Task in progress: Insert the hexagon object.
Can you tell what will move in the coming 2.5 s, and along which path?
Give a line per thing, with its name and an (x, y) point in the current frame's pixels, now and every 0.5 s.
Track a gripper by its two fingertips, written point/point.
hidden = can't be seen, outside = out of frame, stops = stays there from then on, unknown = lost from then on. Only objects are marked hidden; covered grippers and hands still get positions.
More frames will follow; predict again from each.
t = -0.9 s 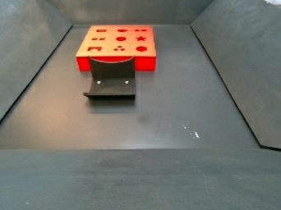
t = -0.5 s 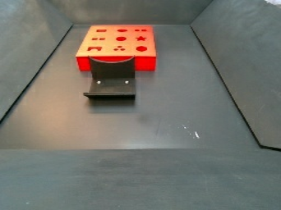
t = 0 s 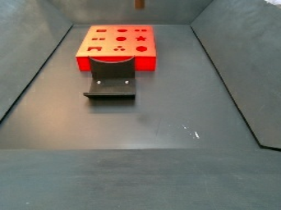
brown hexagonal peg: (140, 2) (141, 18) (141, 26) (141, 34) (143, 44) (145, 48)
robot gripper: outside (134, 11)/(148, 13) (134, 21)/(148, 23) (135, 30)/(148, 32) (137, 40)/(149, 42) (140, 43)/(151, 46)

